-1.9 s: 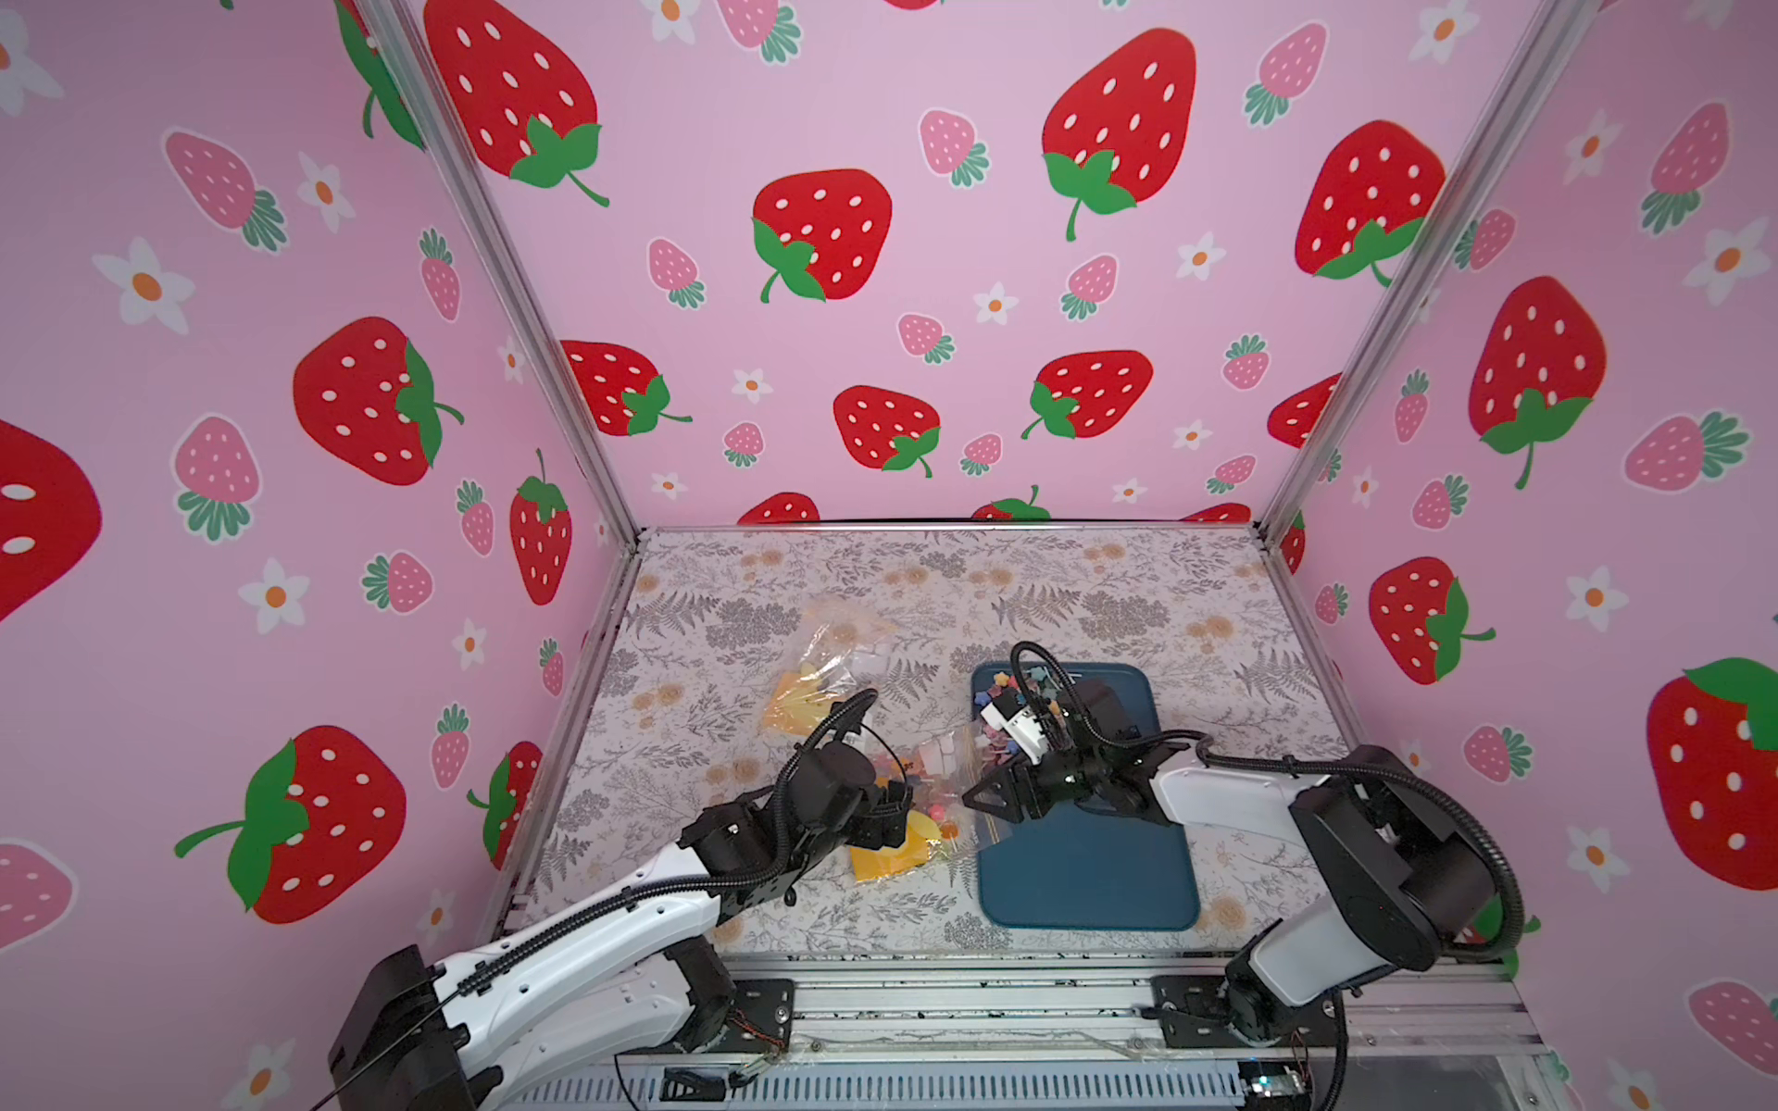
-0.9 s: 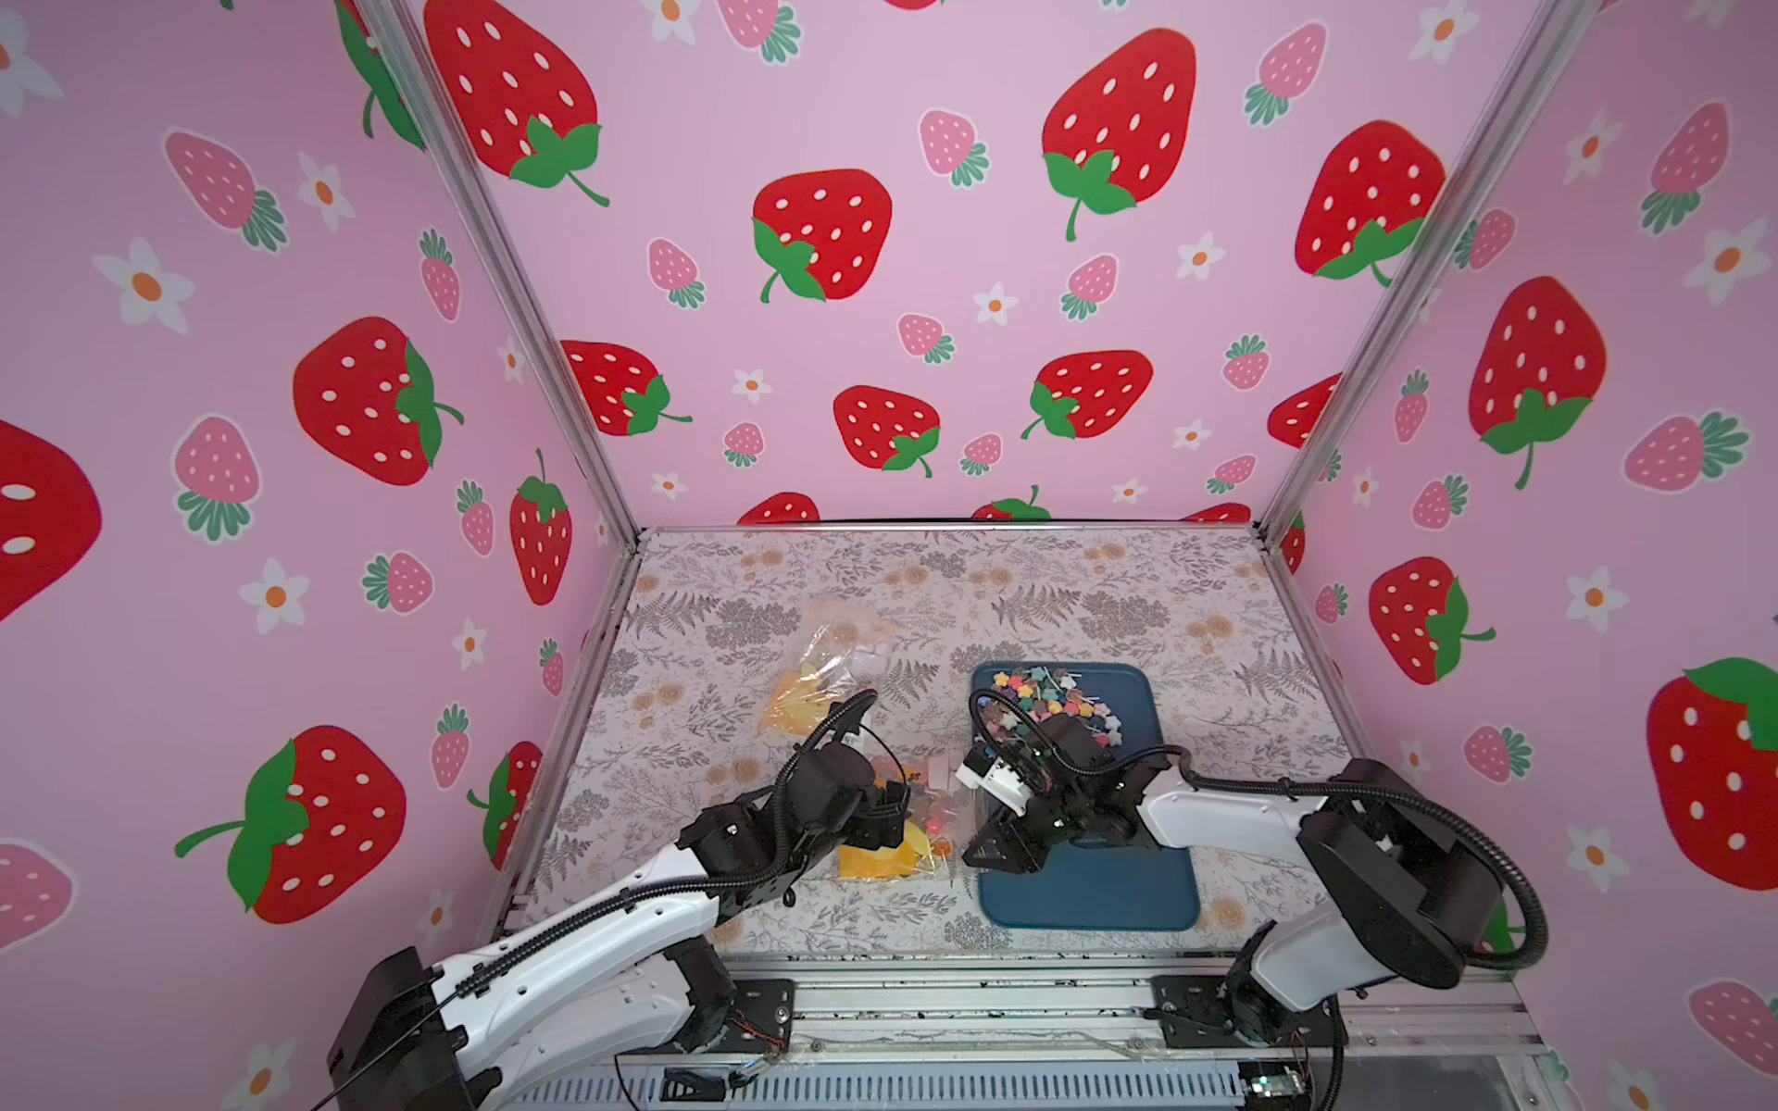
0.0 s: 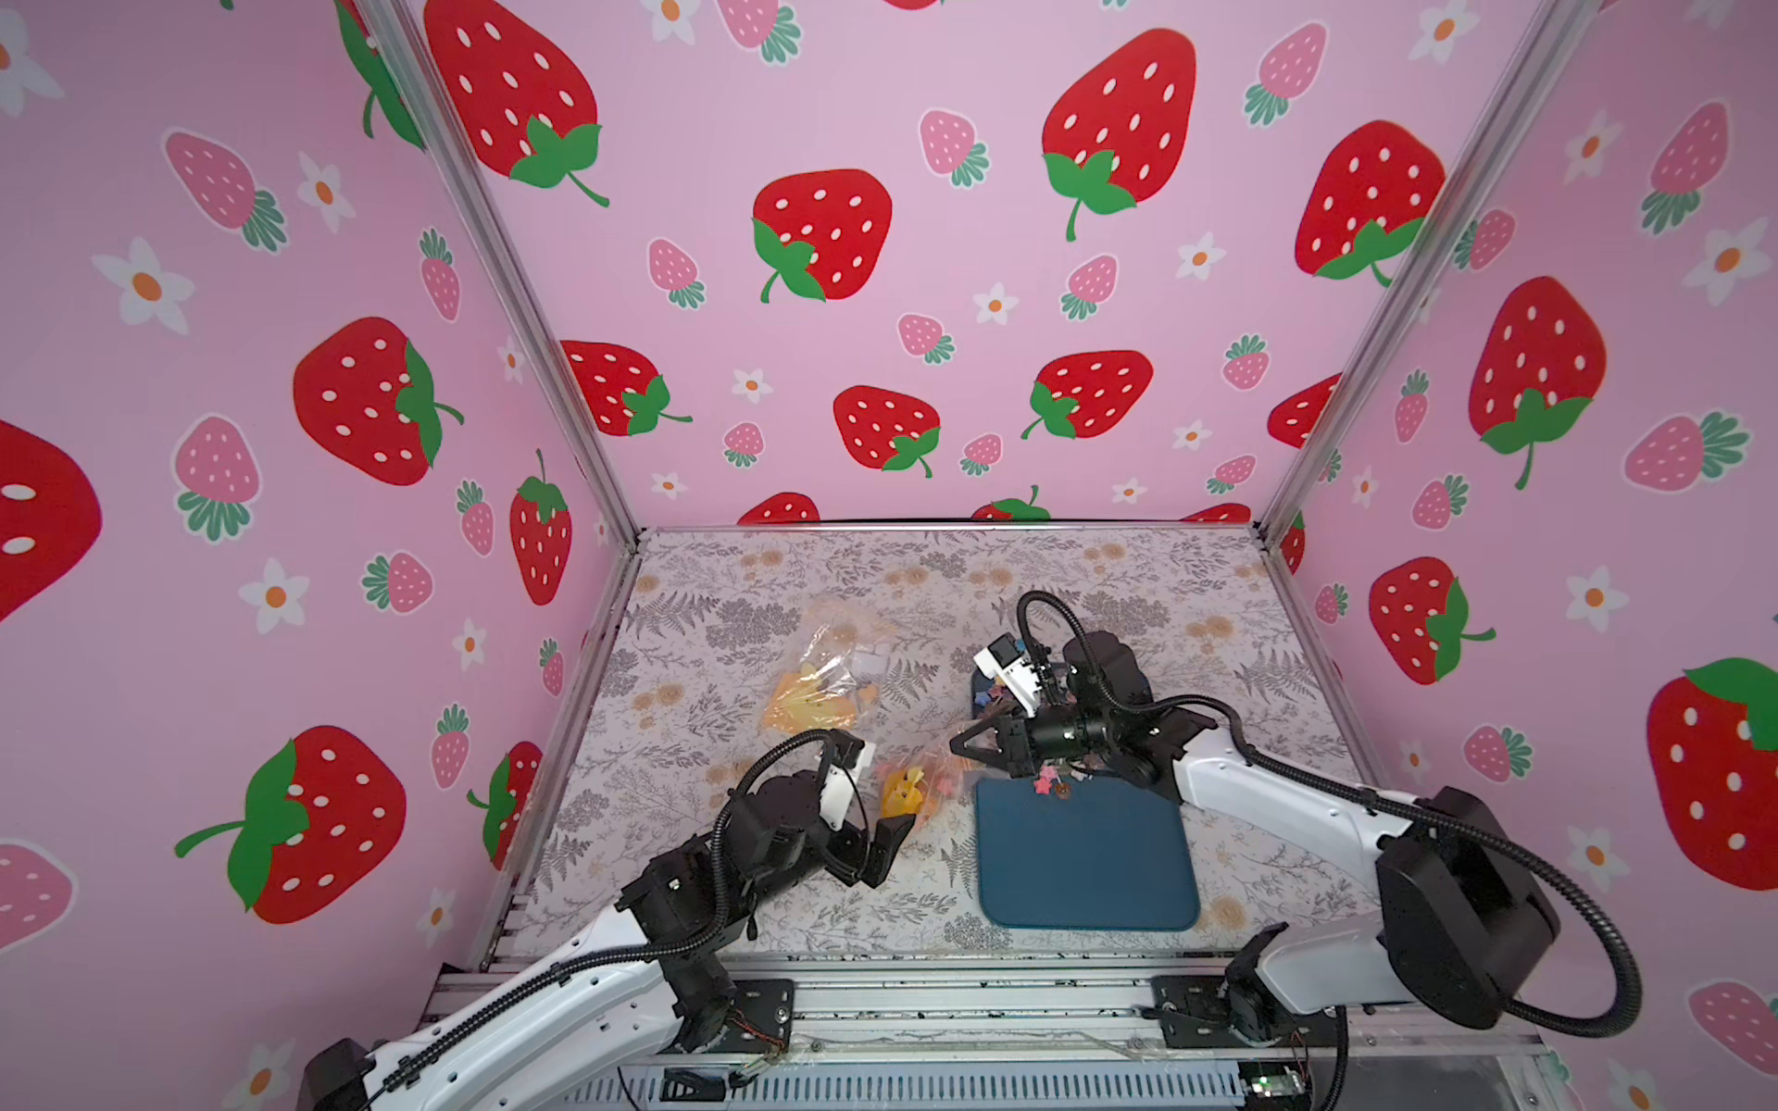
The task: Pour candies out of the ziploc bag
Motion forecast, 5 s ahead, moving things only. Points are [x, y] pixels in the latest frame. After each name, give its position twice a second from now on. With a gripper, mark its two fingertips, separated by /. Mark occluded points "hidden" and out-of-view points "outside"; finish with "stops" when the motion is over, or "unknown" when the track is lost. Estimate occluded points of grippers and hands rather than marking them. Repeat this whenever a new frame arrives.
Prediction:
clear ziploc bag with yellow print: [931, 786] [944, 778] [944, 778] [944, 778] [944, 778] [944, 777] [944, 775] [973, 780] [995, 783] [1027, 781] [1035, 776]
colorful lollipop candies: [933, 786] [944, 772] [944, 772] [944, 772] [944, 772] [944, 773] [944, 775] [959, 792] [980, 797] [1033, 797] [1050, 817]
robot's left gripper: [855, 782]/[911, 818] [880, 821]/[925, 863] [882, 811]/[918, 841] [894, 806]/[914, 821] [900, 811]/[916, 823] [899, 821]/[911, 831] [901, 823]/[902, 824] [920, 762]/[921, 762] [951, 744]/[951, 745] [1002, 738]/[1003, 739] [1023, 719]/[1024, 720]
robot's right gripper: [951, 747]/[952, 746] [960, 724]/[960, 723] [963, 726]/[964, 726] [963, 727]/[964, 726] [964, 727]/[964, 727] [964, 727]/[964, 727] [963, 726]/[964, 726] [986, 749]/[986, 749] [1022, 761]/[1022, 761] [1034, 760]/[1035, 759] [1037, 757]/[1038, 756]

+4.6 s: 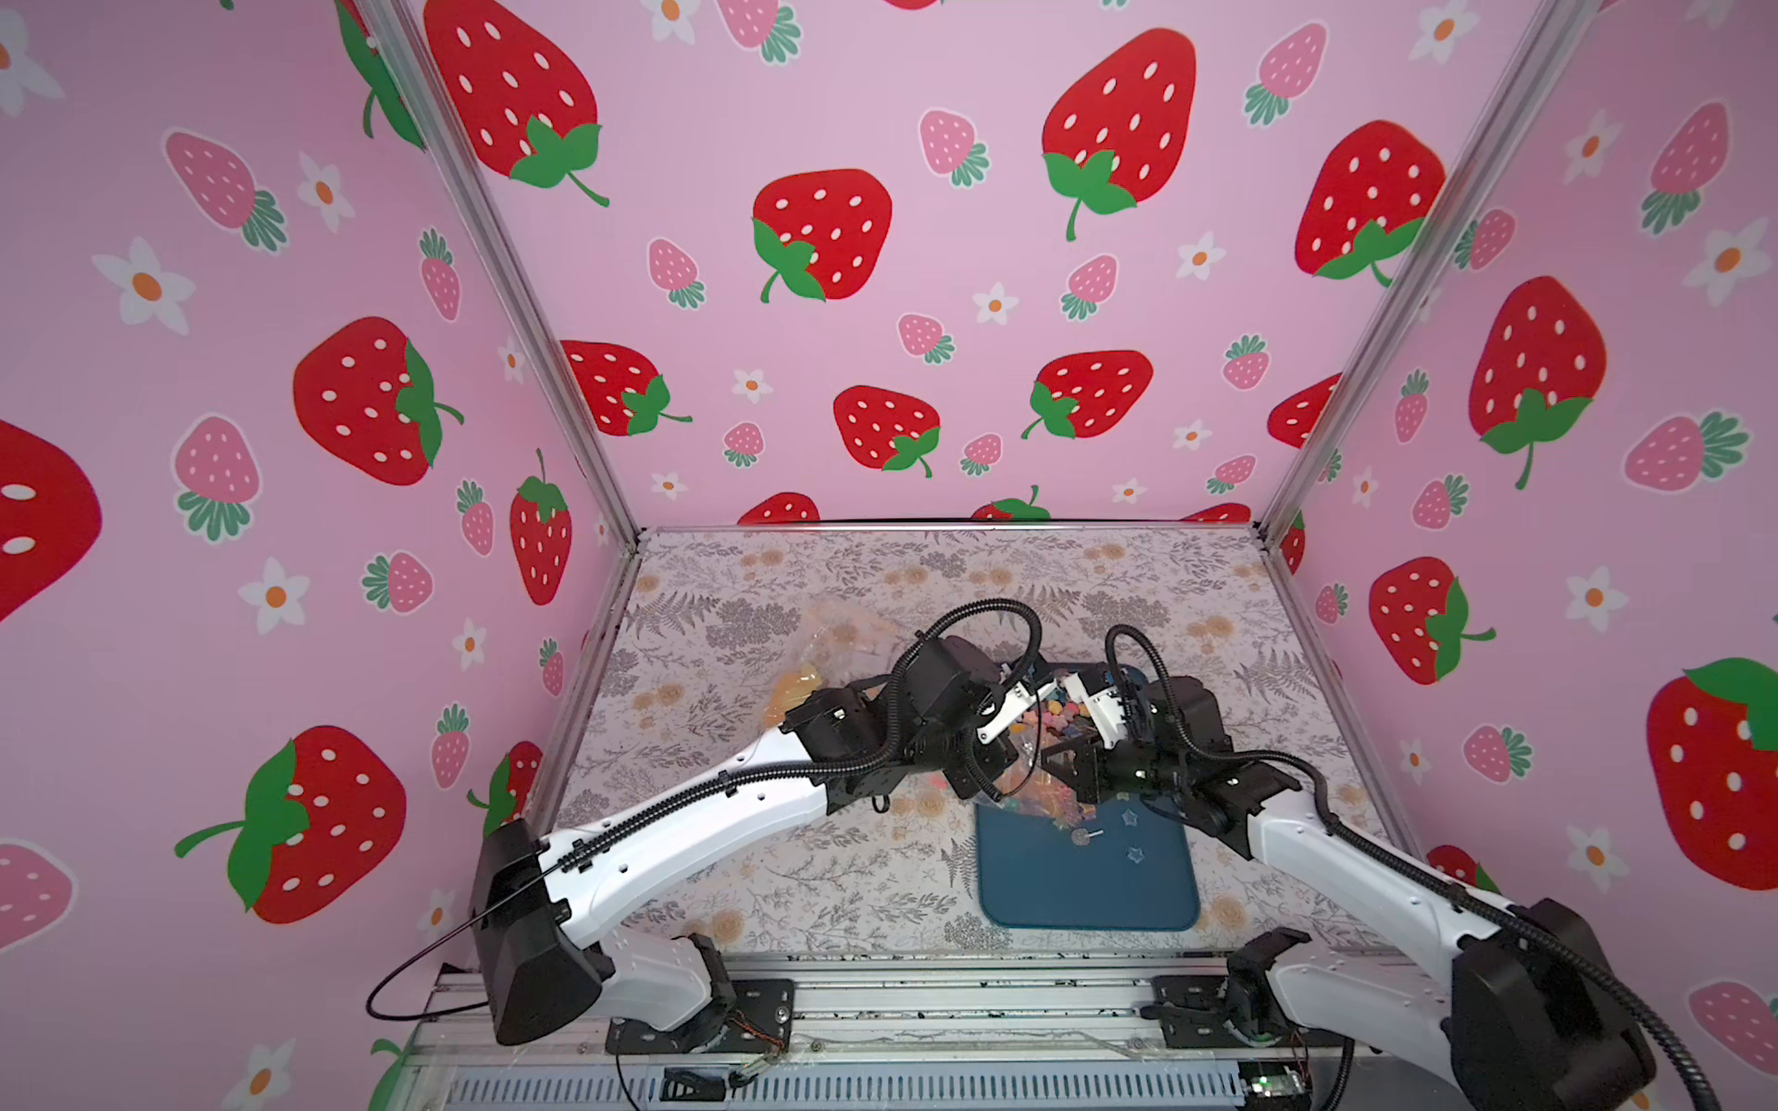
clear ziploc bag with yellow print: [1034, 780] [1035, 775] [1035, 771] [1000, 755] [915, 720] [879, 728] [877, 767] [874, 797] stops
colorful lollipop candies: [1045, 797] [1052, 821] stops
robot's left gripper: [1007, 734]/[1007, 735] [1025, 720]/[1025, 721] [1033, 719]/[1034, 720] [989, 704]/[990, 706] [856, 725]/[856, 726] [792, 759]/[793, 760] [748, 788]/[812, 780] [704, 748]/[788, 740] [655, 699]/[735, 689] [671, 732]/[738, 715] [710, 702]/[772, 696]
robot's right gripper: [1036, 758]/[1037, 758] [1037, 757]/[1038, 756] [1038, 756]/[1039, 755] [1038, 740]/[1039, 739] [972, 705]/[977, 700] [921, 737]/[929, 732] [950, 738]/[971, 723] [1059, 678]/[1096, 664] [1218, 649]/[1271, 648] [1197, 704]/[1243, 703] [1196, 680]/[1245, 682]

